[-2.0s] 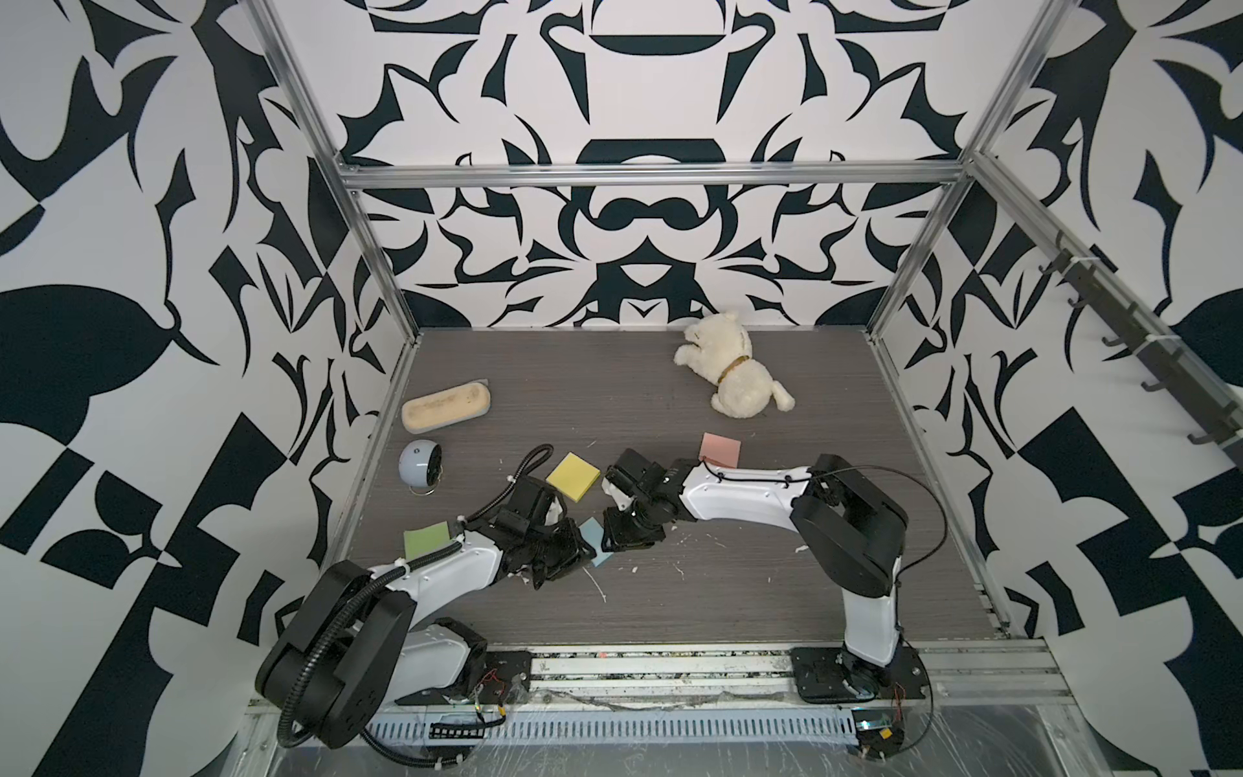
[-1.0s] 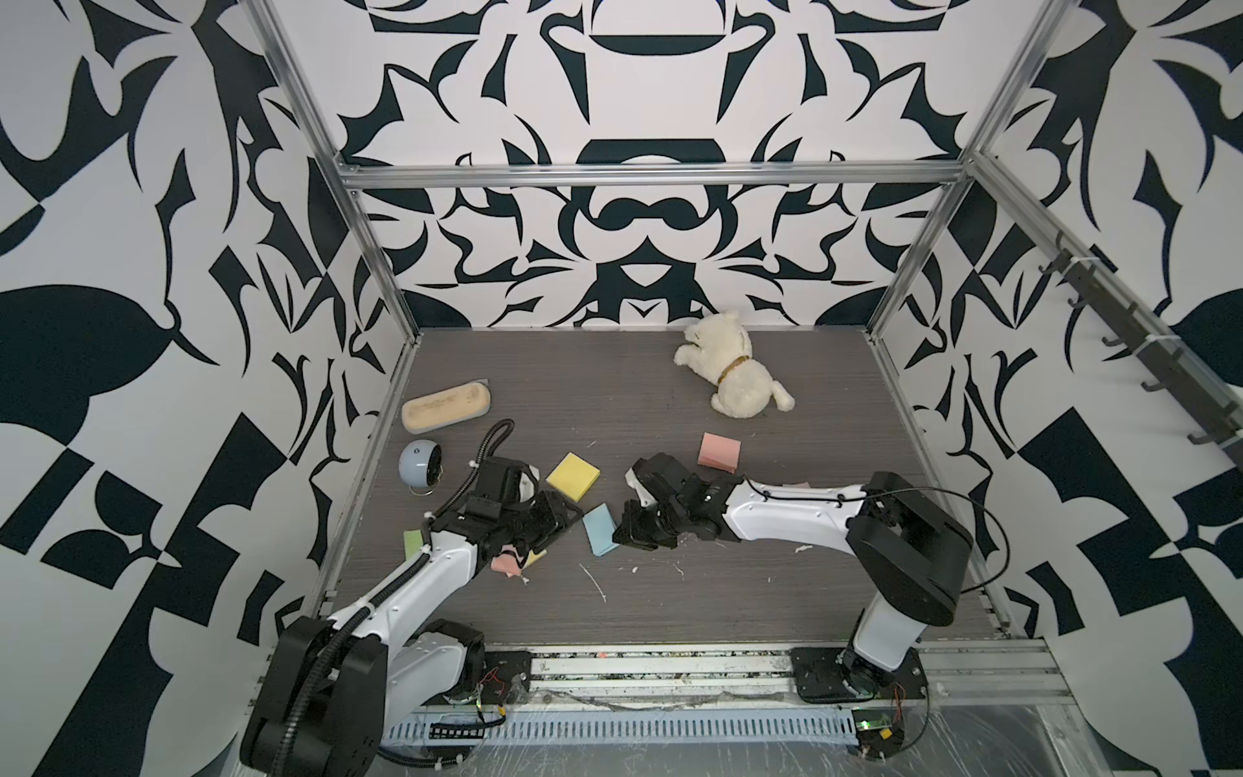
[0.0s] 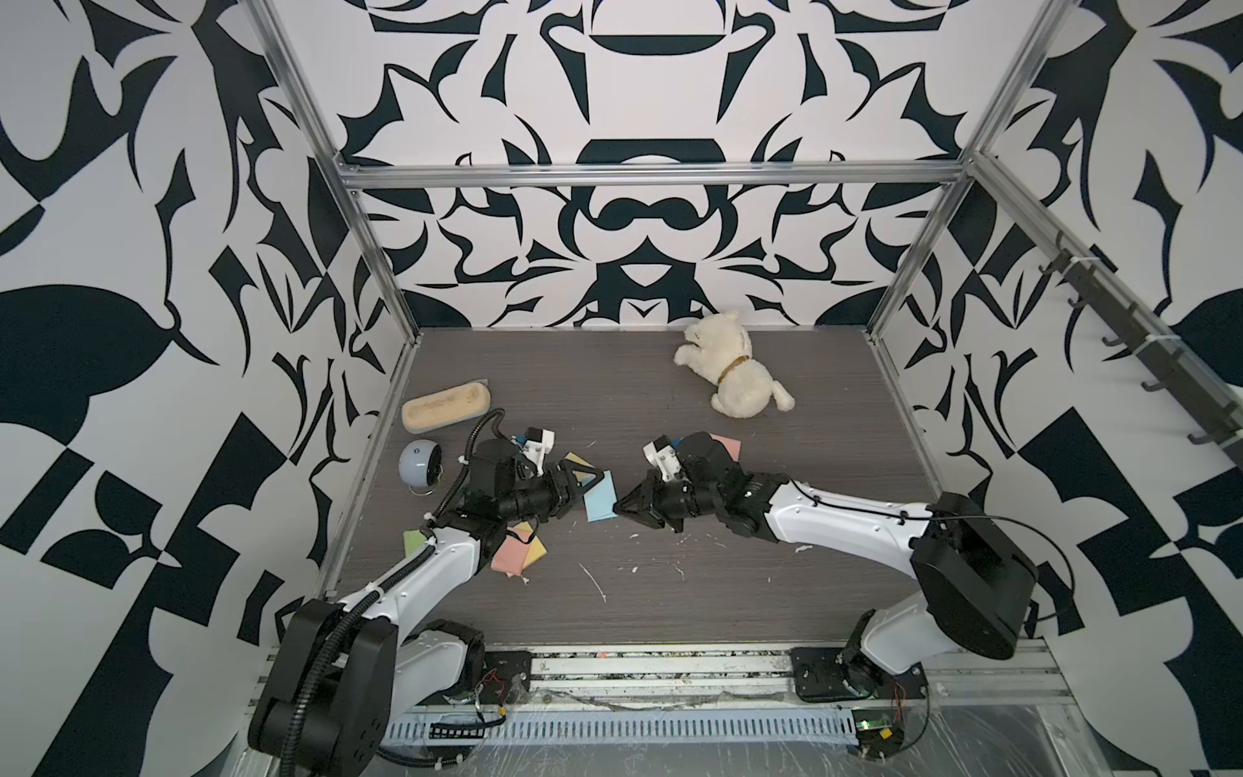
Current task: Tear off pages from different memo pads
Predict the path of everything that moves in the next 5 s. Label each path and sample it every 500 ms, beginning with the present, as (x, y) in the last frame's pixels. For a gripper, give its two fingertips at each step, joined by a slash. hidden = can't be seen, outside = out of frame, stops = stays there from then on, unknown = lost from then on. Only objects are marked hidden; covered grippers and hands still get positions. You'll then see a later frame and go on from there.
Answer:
blue memo pad: (600, 497) (604, 486) (614, 488) (623, 493) stops
robot's left gripper: (593, 486)/(603, 475) (599, 474)/(600, 473) (606, 470)/(607, 469) (624, 479)/(626, 478) stops
robot's right gripper: (615, 509)/(615, 509) (619, 502)/(622, 505) (625, 521)/(642, 508) (634, 526)/(650, 504) (633, 525)/(648, 505) (630, 523)/(647, 501) (632, 519)/(644, 504) (637, 513)/(641, 508) (638, 509)/(638, 509) (632, 514)/(646, 506) (634, 525)/(654, 504)

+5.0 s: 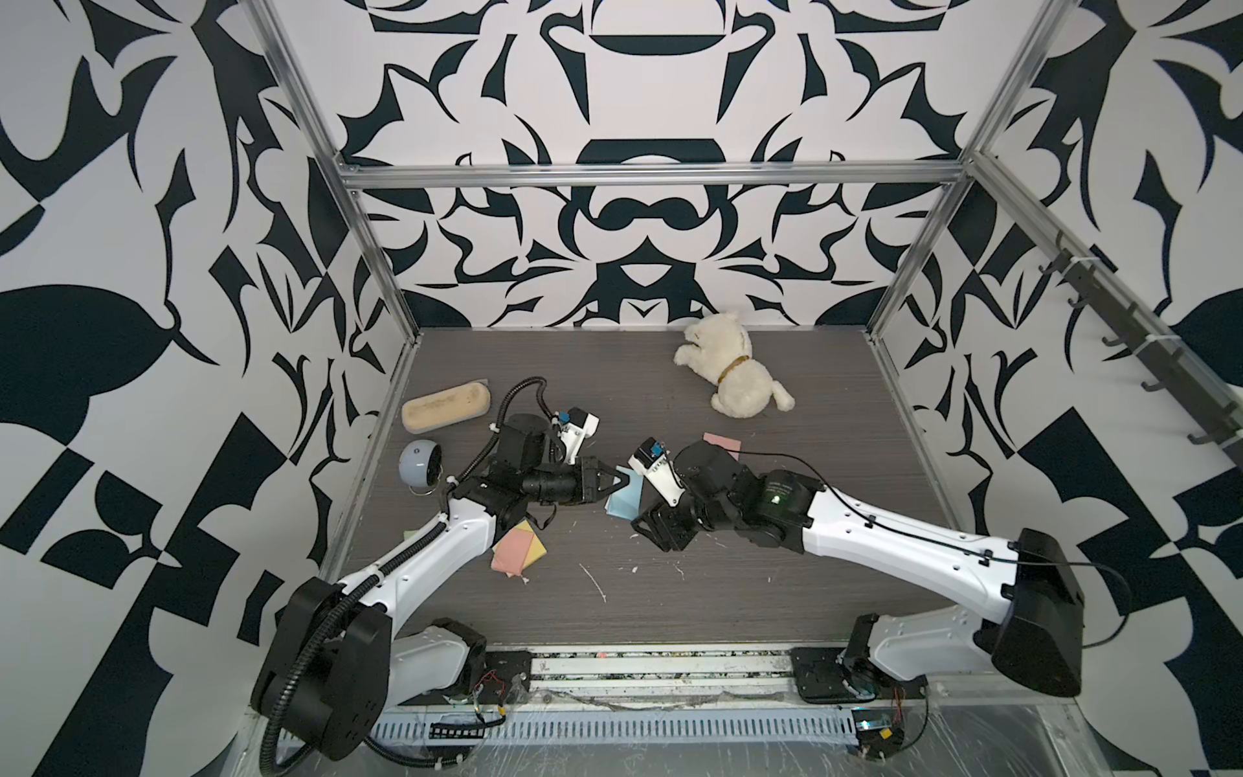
robot's right gripper: (634, 525)/(654, 504) (626, 520)/(643, 503) (630, 507)/(638, 501) (630, 504)/(630, 504) (649, 502)/(664, 495) (621, 517)/(641, 505) stops

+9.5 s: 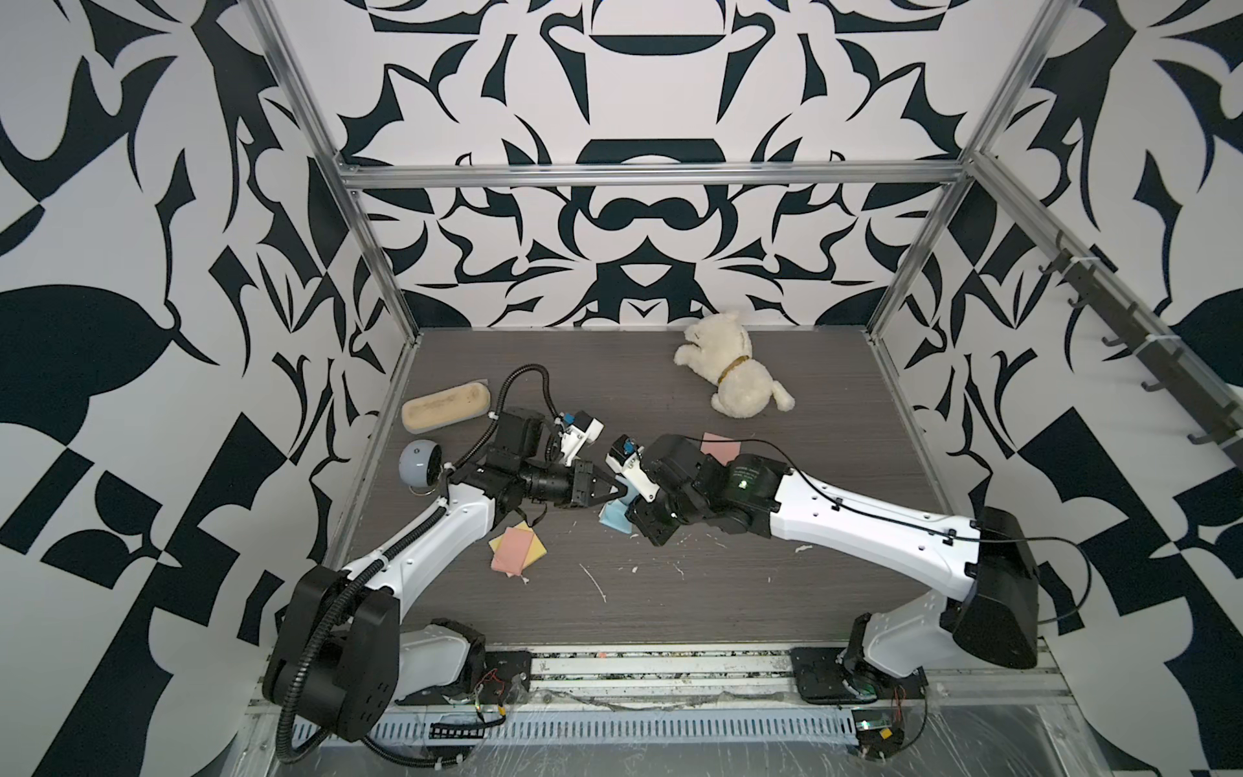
robot's right gripper: (627, 517)/(636, 507) (624, 508)/(624, 508) (624, 506)/(624, 506) (625, 500)/(625, 500) (625, 505)/(636, 495) (641, 504)/(658, 488) (625, 533)/(645, 510) stops

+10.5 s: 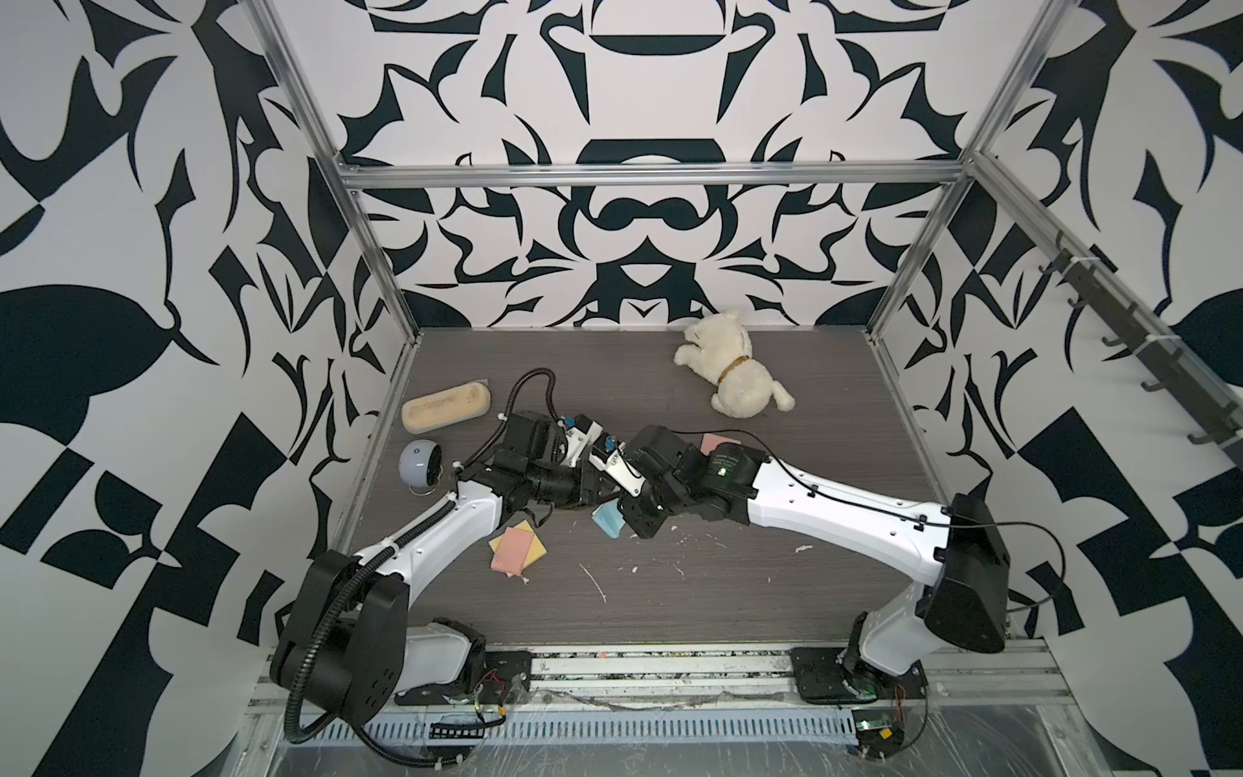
blue memo pad: (612, 517) (614, 511) (625, 495) (629, 494) (634, 490) (637, 490) hidden hidden hidden (637, 493) (642, 493)
robot's left gripper: (621, 493)/(628, 491) (597, 482)/(614, 477) (589, 493)/(615, 494) (612, 496)/(636, 503) (633, 502)/(634, 503) (633, 506)/(634, 507) stops
robot's right gripper: (621, 506)/(621, 506) (624, 505)/(624, 505) (635, 489)/(635, 489) (638, 484)/(638, 484) (639, 484)/(643, 479) (644, 532)/(658, 502) (641, 514)/(656, 484) (641, 530)/(655, 498) (645, 502)/(649, 494) (648, 481)/(648, 481) (745, 446)/(745, 446)

